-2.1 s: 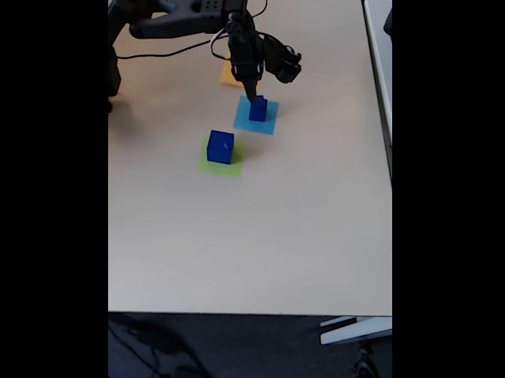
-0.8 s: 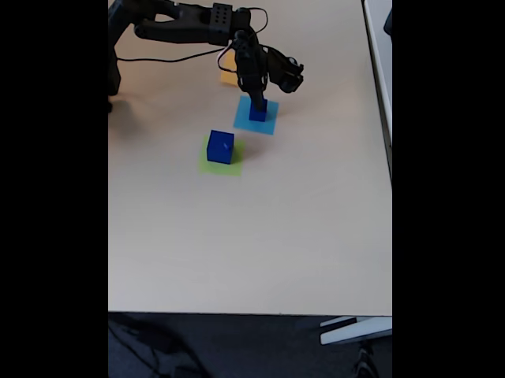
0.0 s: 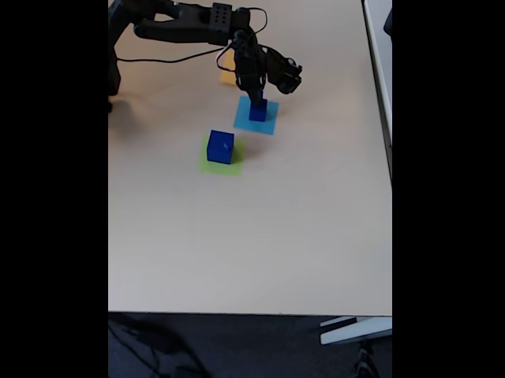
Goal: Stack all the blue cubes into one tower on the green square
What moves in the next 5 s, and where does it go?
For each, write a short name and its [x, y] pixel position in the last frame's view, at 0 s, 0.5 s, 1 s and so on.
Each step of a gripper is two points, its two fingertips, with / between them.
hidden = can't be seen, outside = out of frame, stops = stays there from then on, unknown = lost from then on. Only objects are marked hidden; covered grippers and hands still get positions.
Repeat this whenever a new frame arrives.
small blue cube: [259, 101] [259, 61] [246, 53] [244, 60] [243, 62] [242, 65] [241, 66] [241, 67] [241, 68] [241, 68] hidden
gripper: [261, 96]/[260, 101] [263, 59]/[263, 64] [251, 50]/[249, 55] [252, 59]/[249, 64] [249, 64]/[247, 68] [248, 64]/[246, 68] [247, 65]/[245, 70] [247, 65]/[243, 73] [261, 55]/[259, 69] [281, 72]/[281, 88] [272, 112]/[269, 130]

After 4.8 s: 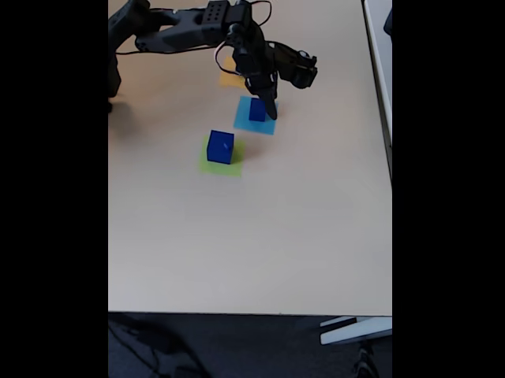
gripper: [278, 99]/[277, 117] [260, 119]/[253, 137] [245, 127]/[237, 144] [235, 135]/[226, 151] [232, 135]/[224, 151] [232, 136]/[224, 152] [234, 139]/[225, 154] [234, 139]/[227, 154] [234, 139]/[228, 151] [233, 139]/[227, 149] [232, 139]/[230, 144]

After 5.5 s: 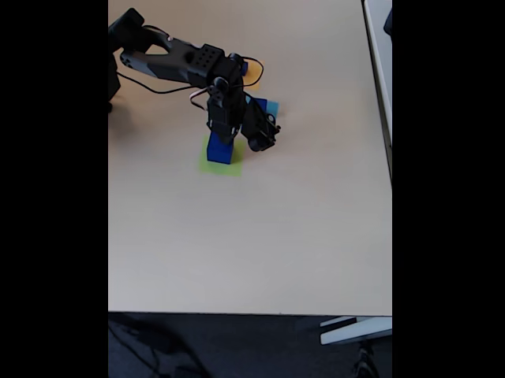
tiny blue cube: [226, 142] [237, 110] [247, 63] [247, 51] [241, 54] [240, 59] [242, 62] stops
gripper: [231, 138]/[230, 140] [243, 117]/[242, 118] [252, 61]/[251, 63] [252, 50]/[251, 52] [245, 55]/[245, 56] [245, 57]/[244, 59] [249, 58]/[248, 60] [246, 61]/[245, 62] [245, 62]/[245, 63] [246, 63]/[245, 64] [246, 63]/[244, 67]

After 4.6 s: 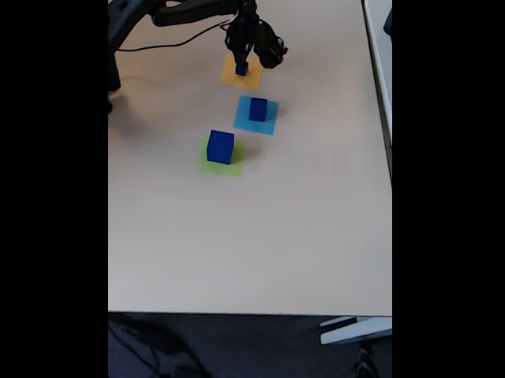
gripper: [246, 63]/[245, 65] [246, 63]/[243, 68] [246, 63]/[243, 69] [246, 63]/[241, 72] [253, 60]/[250, 70] [273, 54]/[272, 58] [275, 78]/[272, 84] [273, 92]/[269, 110] [266, 94]/[261, 112] stops

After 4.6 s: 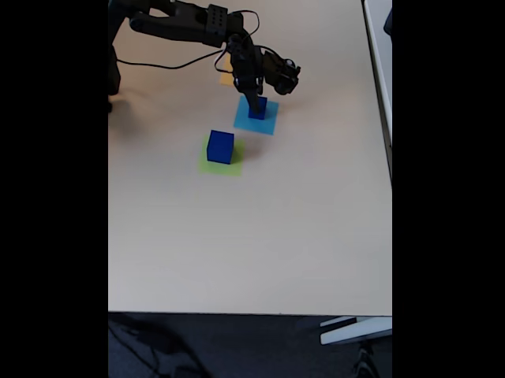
medium blue cube: [257, 108] [262, 101] [267, 95] [255, 103] [235, 120] [225, 129] [222, 131] stops
gripper: [264, 95]/[260, 112] [261, 97]/[258, 110] [262, 95]/[260, 105] [262, 87]/[260, 98] [233, 116]/[231, 127] [226, 121]/[224, 132] [222, 122]/[220, 133] stops

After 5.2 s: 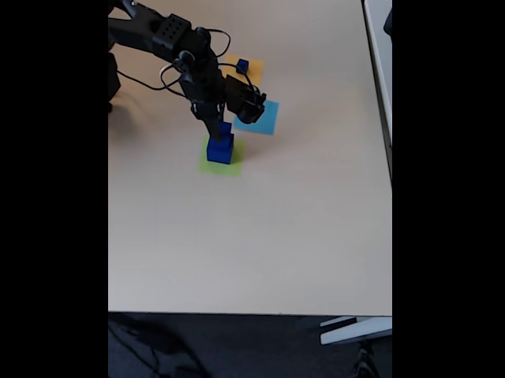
gripper: [223, 125]/[220, 137] [223, 126]/[220, 139] [224, 126]/[220, 142] [235, 118]/[232, 135] [269, 75]/[268, 91] [272, 55]/[272, 70] [254, 52]/[250, 66] [250, 51]/[246, 65] [246, 58]/[243, 71] stops

